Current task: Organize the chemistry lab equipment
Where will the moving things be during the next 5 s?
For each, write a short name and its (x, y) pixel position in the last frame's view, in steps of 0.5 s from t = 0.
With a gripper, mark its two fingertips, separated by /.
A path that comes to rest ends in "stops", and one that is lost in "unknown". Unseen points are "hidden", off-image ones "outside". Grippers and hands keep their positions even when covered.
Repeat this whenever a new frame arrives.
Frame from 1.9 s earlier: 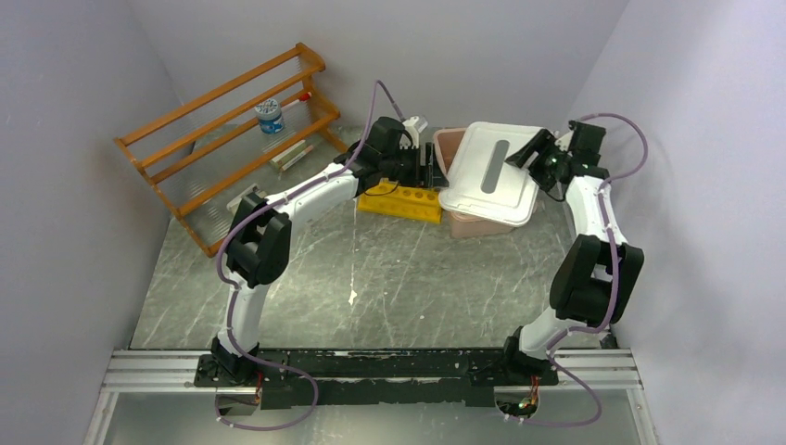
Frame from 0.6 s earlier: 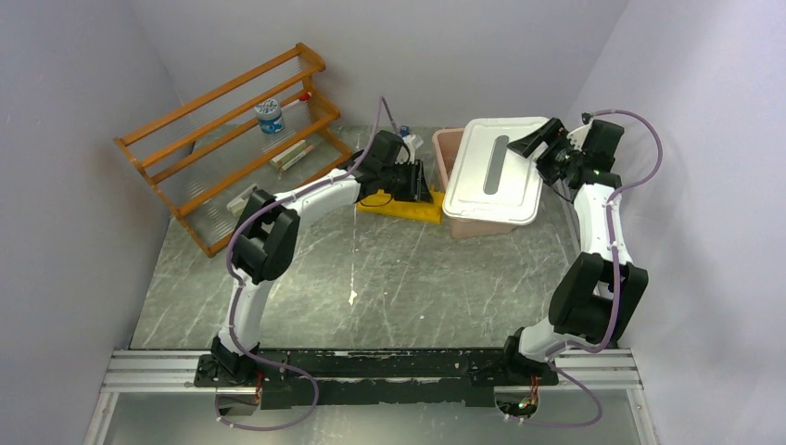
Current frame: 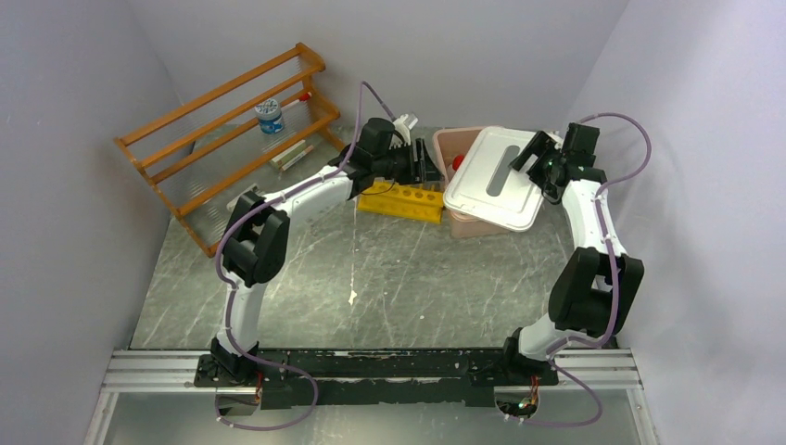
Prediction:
white bin lid with grey strip: (499, 177) (499, 179) (502, 181) (505, 187) (506, 188) (506, 188) (504, 181) (490, 175) (481, 172) (479, 175) (478, 178)
robot's left gripper: (432, 181)/(445, 180) (436, 189)/(454, 191) (445, 191)/(457, 193) (448, 192)/(456, 193) (447, 191)/(456, 193) (447, 192)/(456, 194) (441, 194)/(456, 196) (435, 187)/(452, 188) (438, 191)/(449, 192) (433, 202)/(444, 201) (436, 200)/(449, 198)
robot's right gripper: (512, 165)/(537, 184) (510, 165)/(535, 184) (516, 168)/(540, 190) (537, 180)/(547, 206) (551, 189)/(562, 213) (537, 206)/(540, 213) (538, 195)/(541, 199) (527, 180)/(530, 183) (529, 166)/(544, 180) (528, 186)/(545, 204) (512, 208)/(528, 227)

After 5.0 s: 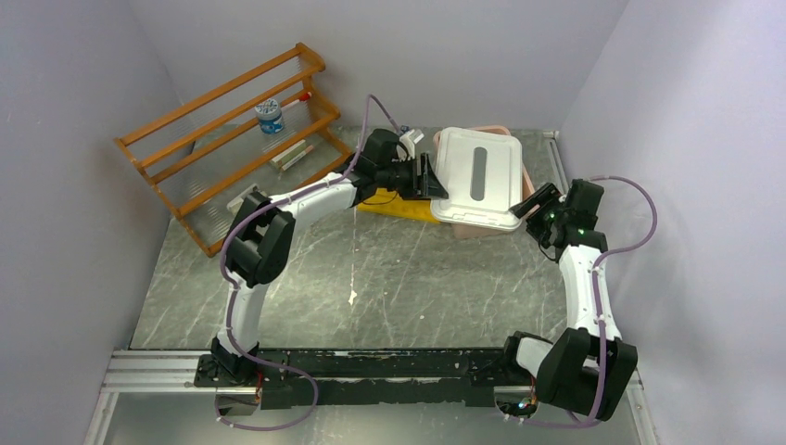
white bin lid with grey strip: (478, 178) (484, 168) (483, 161) (485, 163) (490, 167) (488, 169) stops
robot's left gripper: (436, 200)/(449, 198) (432, 189)/(449, 189) (428, 180)/(444, 180) (437, 190)/(449, 189) (444, 200)/(458, 200) (436, 199)/(454, 201) (441, 187)/(459, 189) (443, 189)/(458, 191) (440, 167)/(461, 173) (383, 155)/(408, 165) (277, 202)/(311, 210)
robot's right gripper: (512, 209)/(528, 227) (517, 214)/(523, 222) (520, 197)/(527, 203) (531, 191)/(542, 197) (536, 200)/(551, 208) (534, 198)/(543, 201) (529, 197)/(540, 200) (525, 196)/(542, 201) (526, 189)/(540, 197) (515, 183)/(546, 202) (510, 218)/(543, 238)

